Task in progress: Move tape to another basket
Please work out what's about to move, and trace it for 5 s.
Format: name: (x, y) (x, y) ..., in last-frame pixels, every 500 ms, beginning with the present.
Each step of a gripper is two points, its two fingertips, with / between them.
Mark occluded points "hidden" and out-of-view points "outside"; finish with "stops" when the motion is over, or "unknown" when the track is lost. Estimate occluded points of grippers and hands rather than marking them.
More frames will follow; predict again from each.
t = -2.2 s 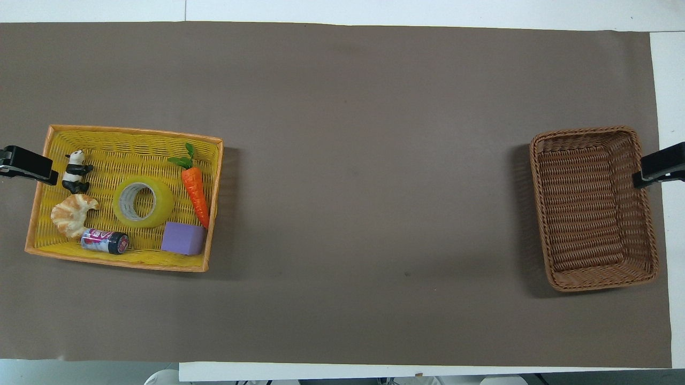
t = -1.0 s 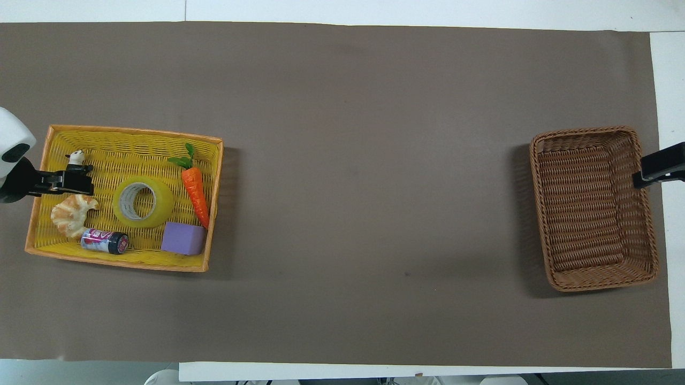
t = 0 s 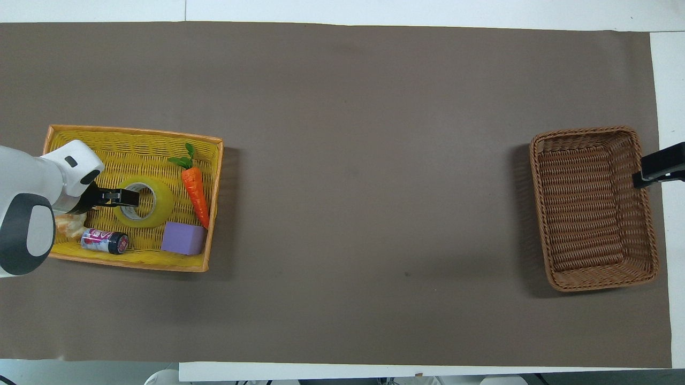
yellow tape roll: (143, 201) (143, 201) (143, 201) (145, 205) (141, 199) (142, 186) (201, 157) (278, 163) (307, 175) stops
robot's left gripper: (133, 201)/(93, 201) (137, 206)/(109, 207) (140, 210)/(117, 210) (135, 209)/(123, 209) (134, 209)/(125, 209) (118, 185)/(108, 185) (179, 160)/(170, 162) (265, 171)/(256, 175) (295, 187)/(285, 191) (291, 186)/(281, 190) (289, 189)/(279, 193)
robot's right gripper: outside/(638, 181) outside/(638, 181) outside/(638, 181) outside/(638, 181) outside/(638, 181) outside/(645, 176) (661, 169)/(611, 163) (601, 165)/(580, 154) (491, 165)/(480, 154) (404, 173)/(391, 156) (356, 180)/(338, 164)

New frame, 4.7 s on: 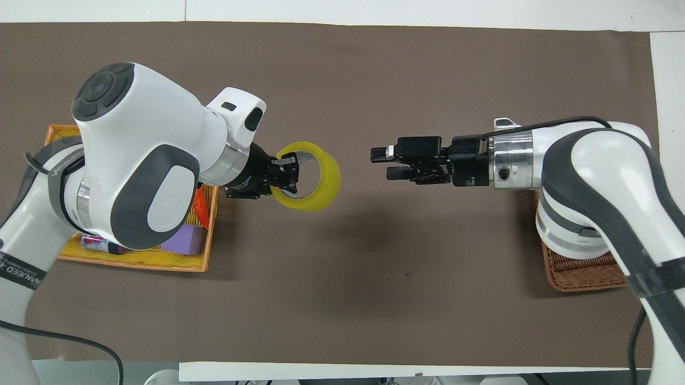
yellow tape roll: (306, 176) (304, 179) (302, 178) (301, 178) (301, 178) (308, 178) (383, 174) (530, 183) (607, 213) (585, 216) (579, 217)
robot's left gripper: (290, 187)/(280, 191) (289, 189)/(279, 193) (288, 189)/(278, 193) (287, 188)/(277, 192) (285, 190)/(275, 194) (289, 179)/(259, 193) (166, 158)/(117, 177) (47, 160)/outside (42, 161)/outside (31, 159)/outside (16, 159)/outside
robot's right gripper: (387, 173)/(372, 157) (351, 181)/(333, 164) (328, 188)/(306, 172) (329, 185)/(309, 170) (319, 182)/(307, 174) (321, 182)/(309, 173) (385, 169)/(375, 161) (564, 187)/(561, 182) (621, 212)/(621, 211) (596, 211)/(595, 212) (591, 212)/(589, 214)

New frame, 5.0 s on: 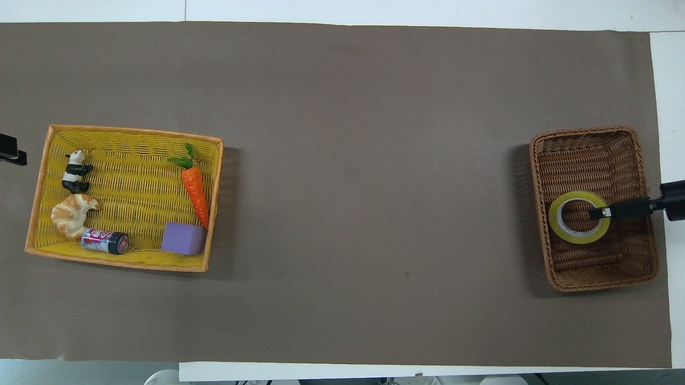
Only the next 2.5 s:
robot's left gripper: (17, 159)/outside (46, 165)/outside (51, 168)/outside (62, 163)/(6, 161) stops
robot's right gripper: (591, 212)/(589, 214) (606, 207)/(598, 212) (650, 185)/(624, 197) outside/(637, 182) outside/(634, 161) (684, 152)/(623, 155)

